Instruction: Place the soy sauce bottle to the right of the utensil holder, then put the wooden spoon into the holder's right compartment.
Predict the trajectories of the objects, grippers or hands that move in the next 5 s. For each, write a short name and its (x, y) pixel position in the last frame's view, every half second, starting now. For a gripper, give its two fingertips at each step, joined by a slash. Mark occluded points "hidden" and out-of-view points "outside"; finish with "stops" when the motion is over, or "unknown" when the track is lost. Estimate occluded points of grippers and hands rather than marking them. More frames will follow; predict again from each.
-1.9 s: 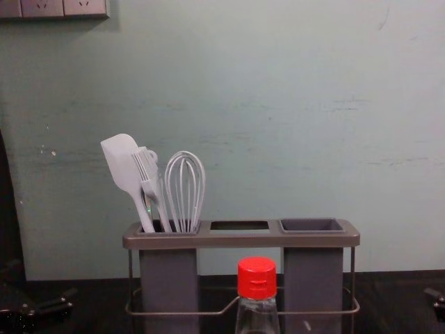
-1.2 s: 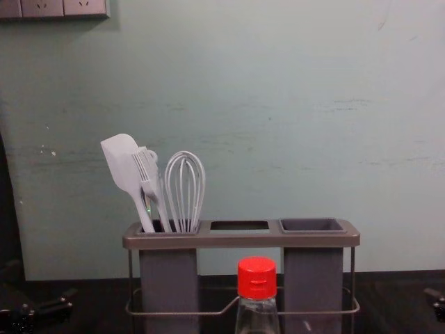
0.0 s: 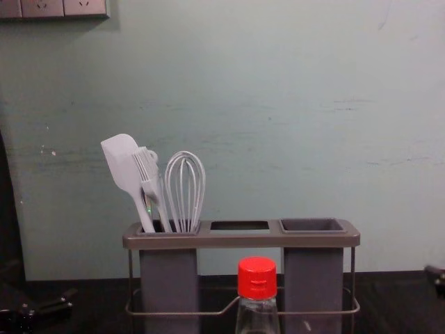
soy sauce bottle with red cap: (257, 306) (257, 306) (257, 306) (257, 306) (257, 306) (257, 306) (257, 306) (257, 306) (260, 304) (276, 296) (291, 287)
robot's right gripper: (431, 273)/outside outside outside (438, 299)/outside (332, 306)/(356, 264) (262, 305)/(292, 264) (229, 303)/(263, 264) (223, 300)/(258, 262) (227, 293)/(254, 265) (235, 286)/(249, 271) (246, 253)/(260, 239)

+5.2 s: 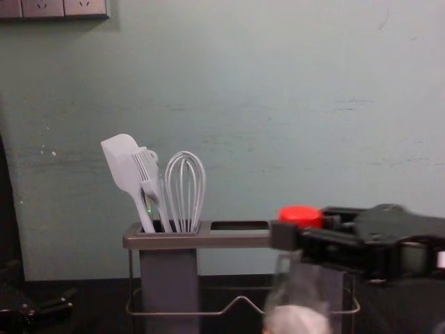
soy sauce bottle with red cap: (298, 284) (403, 280) hidden (426, 272) (404, 272) (399, 275) (398, 278) stops
robot's right gripper: (276, 235)/(289, 222) outside outside (410, 207)/(425, 201) (385, 215)/(399, 209) (384, 224)/(398, 218) (381, 223)/(400, 215) (374, 222)/(409, 207) (374, 179)/(410, 160) (322, 252)/(358, 227) outside

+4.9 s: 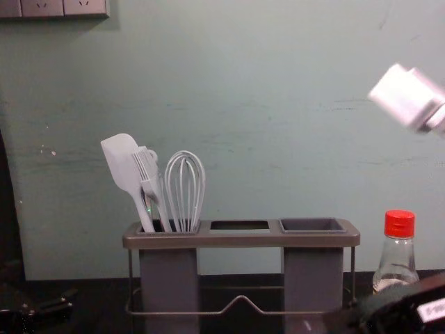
wooden spoon: hidden hidden hidden hidden hidden hidden hidden hidden (293, 331) (313, 293) (331, 203)
robot's right gripper: outside/(328, 323) outside outside outside outside outside outside outside outside (263, 304)/(298, 273) (269, 143)/(309, 125)

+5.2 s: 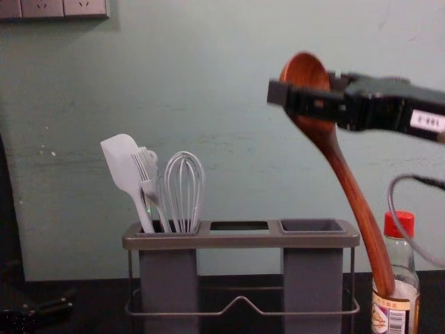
wooden spoon: (335, 160) (317, 108) (298, 105) (288, 123) (286, 142) (291, 160) (298, 162) (305, 182) (305, 202) (302, 214) (302, 217)
robot's right gripper: (273, 91)/(313, 78) (263, 35)/(302, 28) (249, 52)/(286, 45) (241, 68)/(277, 60) (240, 90)/(275, 81) (248, 109)/(282, 100) (262, 111)/(296, 104) (275, 135)/(309, 128) (276, 160)/(309, 152) (273, 174)/(306, 164) (272, 175)/(305, 165)

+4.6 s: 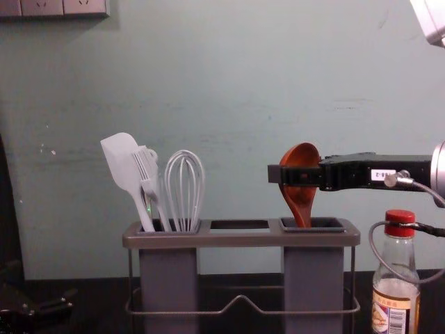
wooden spoon: (302, 216) (302, 218) (292, 219) stops
robot's right gripper: (272, 175)/(306, 165) (272, 175)/(306, 165) (270, 175)/(310, 163) (292, 144)/(341, 133) (372, 186)/(434, 175) (423, 254)/outside (426, 300)/outside (419, 310)/outside stops

